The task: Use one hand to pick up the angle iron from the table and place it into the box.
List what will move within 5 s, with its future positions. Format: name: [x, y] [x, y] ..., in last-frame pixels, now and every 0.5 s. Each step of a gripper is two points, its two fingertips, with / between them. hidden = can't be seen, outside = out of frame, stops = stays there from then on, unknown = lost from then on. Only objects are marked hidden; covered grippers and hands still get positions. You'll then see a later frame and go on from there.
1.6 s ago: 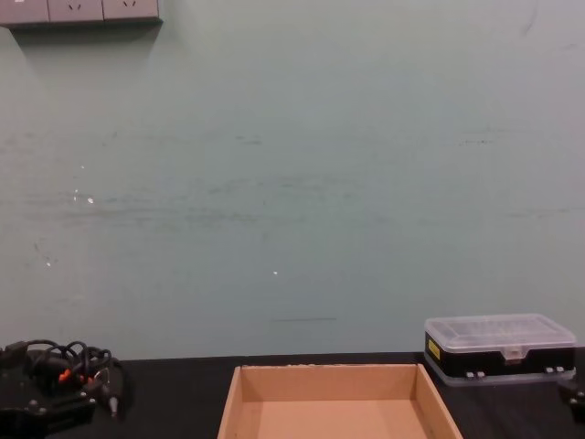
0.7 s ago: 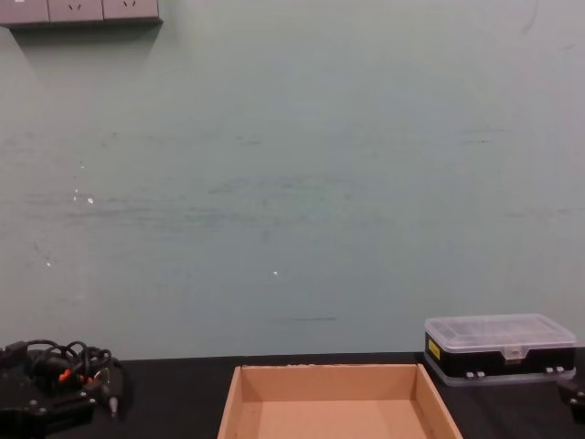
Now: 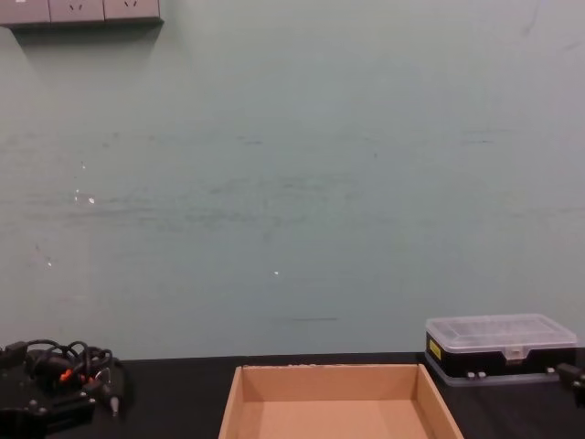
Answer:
robot's right gripper: [565, 374]/outside [570, 406]/outside outside outside outside outside outside outside outside outside outside

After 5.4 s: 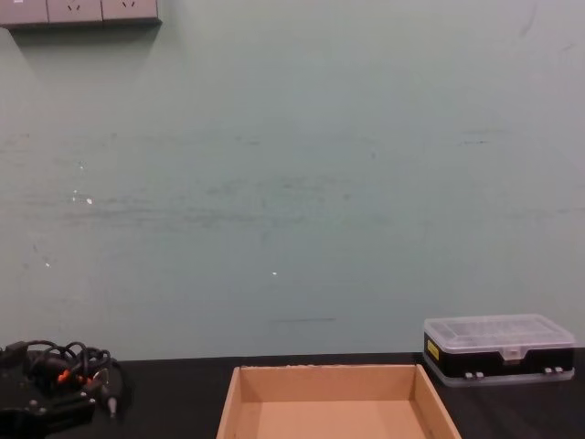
metal angle iron: hidden [523, 436] [472, 394] [428, 390] [404, 419] [398, 428] [398, 430] hidden [393, 437] stops
robot's right gripper: outside [519, 437]/[525, 433] [464, 376]/[470, 371] [418, 377]/[423, 373] [394, 413]/[399, 408] [391, 417]/[396, 413] [385, 421]/[397, 408] [372, 431]/[406, 399] [374, 422]/[417, 379] [397, 427]/[434, 377] outside/[475, 427]

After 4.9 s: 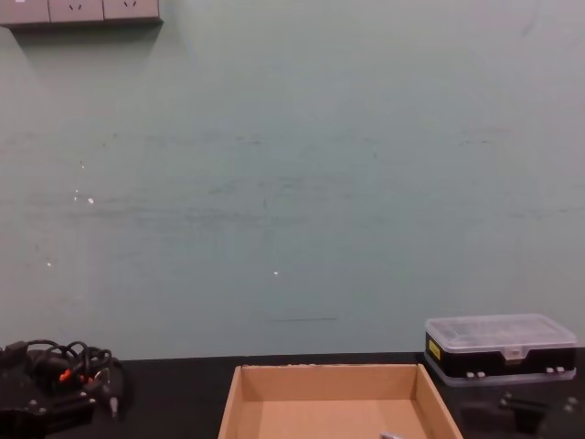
metal angle iron: hidden hidden hidden hidden hidden hidden hidden hidden hidden [445, 412] [403, 403]
robot's right gripper: outside/[466, 415] outside outside outside outside outside outside outside outside [459, 407]/[460, 402] [397, 386]/[399, 381]

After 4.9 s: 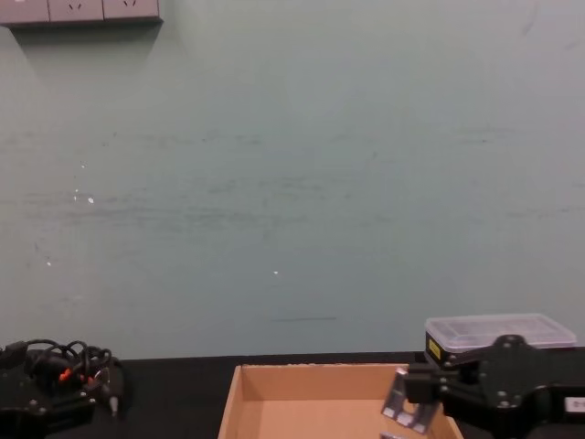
metal angle iron: [411, 402] [372, 410] [357, 425] [354, 428] hidden hidden hidden hidden hidden hidden hidden
robot's right gripper: [410, 385]/[412, 380] [367, 395]/[369, 391] [350, 415]/[352, 410] [351, 414]/[353, 410] [344, 424]/[354, 402] [337, 437]/[358, 389] [340, 405]/[365, 352] [349, 434]/[368, 372] outside outside outside

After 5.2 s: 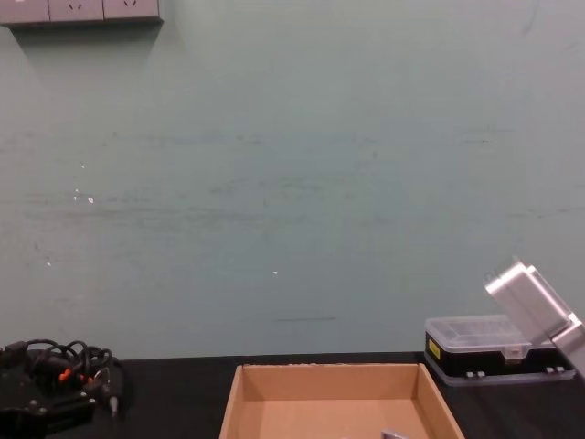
metal angle iron: hidden hidden hidden hidden hidden hidden hidden hidden [403, 389] [403, 401] [406, 419]
robot's right gripper: outside outside outside outside outside outside [363, 363]/[367, 358] [382, 341]/[386, 338] [384, 361]/[388, 358] [384, 359]/[388, 356] [375, 362]/[390, 353]

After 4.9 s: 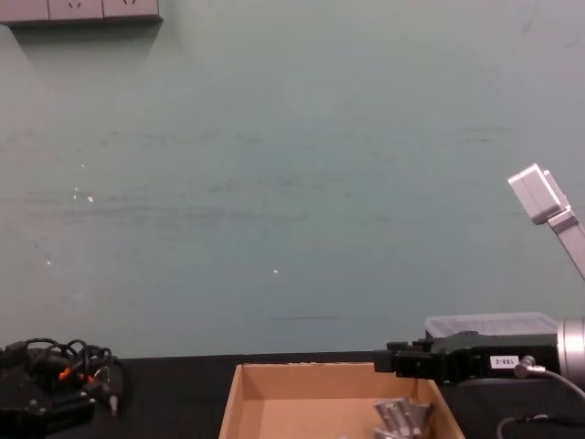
metal angle iron: [404, 419] [416, 422] stops
robot's right gripper: [377, 361]/[389, 353] [368, 366]/[395, 349] [372, 357]/[406, 337] [395, 345]/[438, 326] [428, 394]/[477, 372] [427, 399]/[478, 377] stops

